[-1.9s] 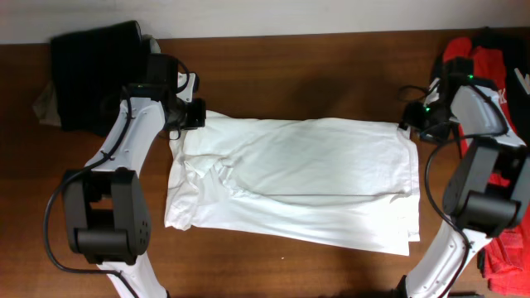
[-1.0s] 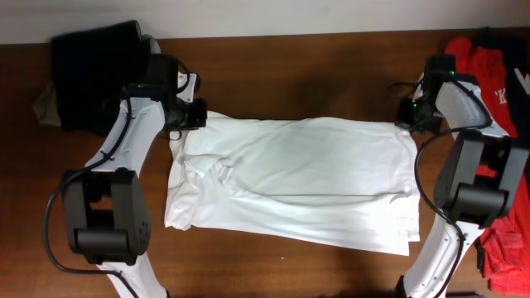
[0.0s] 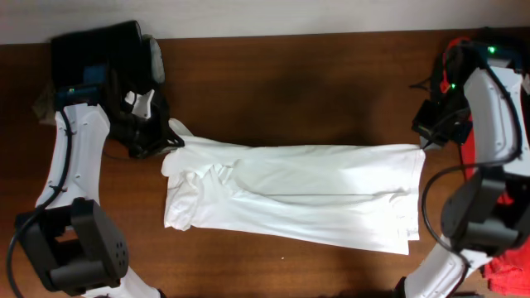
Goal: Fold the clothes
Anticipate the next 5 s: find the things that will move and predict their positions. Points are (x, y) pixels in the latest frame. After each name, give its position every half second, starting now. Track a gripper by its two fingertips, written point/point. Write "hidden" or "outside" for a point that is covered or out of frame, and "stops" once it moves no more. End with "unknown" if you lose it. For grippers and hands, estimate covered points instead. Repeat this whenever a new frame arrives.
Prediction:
white T-shirt: (294, 192) (287, 199) (285, 201) (285, 201) (285, 201) (285, 201) (284, 201) (284, 201) (284, 201) (271, 198) (234, 189)
robot's left gripper: (183, 144)/(183, 144) (179, 167)/(179, 167) (171, 193)/(196, 181) (201, 162)/(204, 161) (210, 178)/(210, 178) (194, 180)/(194, 180) (159, 179)/(159, 179) (160, 166)/(160, 166) (199, 182)/(200, 182) (180, 183)/(180, 183) (143, 188)/(143, 188)
robot's right gripper: (422, 148)/(423, 148) (414, 192)/(415, 192) (392, 198)/(431, 220) (379, 184)/(387, 188) (367, 196)/(370, 197) (367, 206)/(367, 206) (366, 205)/(366, 205) (364, 204)/(365, 204) (364, 203)/(365, 204) (355, 191)/(382, 200) (354, 175)/(371, 180)

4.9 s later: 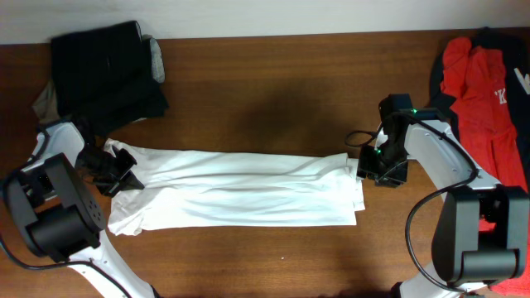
white T-shirt: (234, 189) (234, 189) (232, 189) (224, 192) (222, 192) (222, 192) (221, 192) (231, 194) (248, 194) (237, 192) (230, 192)
robot's left gripper: (144, 187)/(144, 187) (143, 188)/(143, 188) (142, 188)/(142, 188) (120, 187)/(142, 172) (123, 164)/(159, 144) (127, 165)/(164, 144) stops
robot's right gripper: (357, 178)/(374, 184) (335, 175)/(351, 178) (355, 183)/(359, 184) (342, 163)/(379, 176) (367, 158)/(401, 171) (344, 173)/(371, 183) (315, 177)/(335, 186) (342, 197)/(342, 197) (353, 187)/(353, 187) (300, 187)/(301, 187) (279, 182)/(280, 182)

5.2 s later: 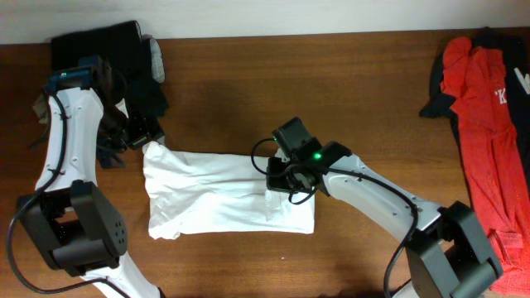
robot's right gripper: (269, 183)/(272, 183) (249, 185)/(271, 188) (253, 184)/(259, 184) (244, 217)/(253, 216) (269, 190)/(299, 189) (232, 215)/(246, 213) (257, 197)/(257, 196) (235, 219)/(236, 219) (274, 182)/(282, 182) (302, 186)/(308, 187) (309, 182)/(334, 184)

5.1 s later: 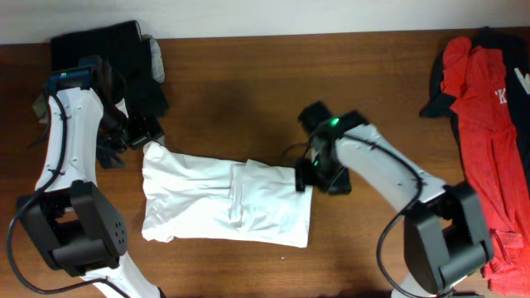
white T-shirt: (224, 199) (224, 199) (273, 201) (276, 201) (276, 201) (276, 201) (278, 201) (281, 202) (250, 200) (259, 199) (268, 204)
robot's left gripper: (128, 164)/(164, 143) (128, 164)/(164, 143) (128, 162)/(164, 141) (145, 158)/(180, 140) (160, 197)/(198, 184) (172, 210)/(206, 198) (193, 207)/(219, 196) (225, 213)/(226, 213) (182, 182)/(183, 182) (250, 195)/(251, 195) (267, 194)/(296, 200)
robot's right gripper: (299, 195)/(328, 196) (303, 218)/(304, 218) (355, 210)/(356, 211) (340, 176)/(379, 184) (354, 167)/(397, 179) (354, 163)/(397, 175) (354, 162)/(397, 174) (352, 160)/(395, 172) (345, 173)/(385, 184) (336, 174)/(373, 185) (353, 174)/(387, 188)

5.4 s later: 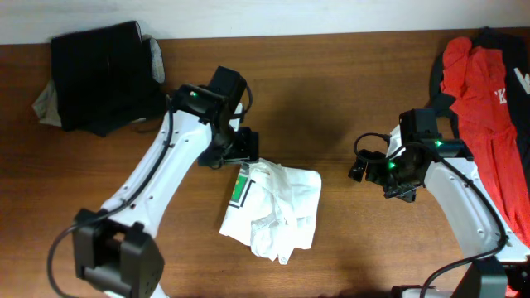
white T-shirt: (274, 207) (274, 207) (274, 207) (274, 207) (274, 207) (283, 201) (283, 201) (283, 201) (283, 201) (283, 201) (284, 207)
robot's left gripper: (222, 161)/(256, 159) (263, 178)/(268, 178) (311, 173)/(312, 174) (218, 146)/(256, 147) (278, 180)/(285, 182) (311, 165)/(337, 176) (230, 182)/(268, 184) (246, 213)/(281, 227) (256, 224)/(288, 237) (281, 236)/(290, 240) (302, 260)/(309, 265)
robot's right gripper: (351, 174)/(385, 189) (351, 175)/(385, 190) (351, 174)/(385, 189) (350, 174)/(385, 188) (350, 175)/(385, 190) (351, 175)/(385, 190) (350, 162)/(384, 176) (351, 162)/(385, 176) (351, 162)/(385, 176) (351, 162)/(385, 176) (356, 158)/(390, 173)

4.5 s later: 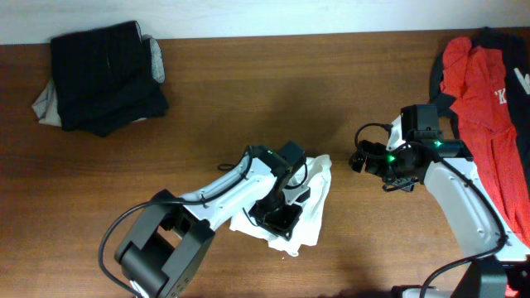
white T-shirt: (283, 201) (284, 207) (284, 207) (284, 207) (284, 207) (284, 207) (284, 207) (284, 207) (284, 207) (291, 208) (281, 181)
robot's left gripper: (281, 236)/(290, 240) (302, 260)/(309, 265) (307, 203)/(337, 226) (304, 224)/(326, 240) (311, 254)/(330, 273) (309, 189)/(341, 215) (202, 141)/(240, 141) (176, 149)/(212, 145) (209, 184)/(239, 176) (257, 191)/(270, 191) (259, 172)/(259, 172)
robot's right gripper: (351, 162)/(385, 176) (356, 158)/(390, 173) (370, 162)/(402, 180) (370, 161)/(402, 180) (392, 163)/(422, 186) (390, 166)/(421, 189) stops

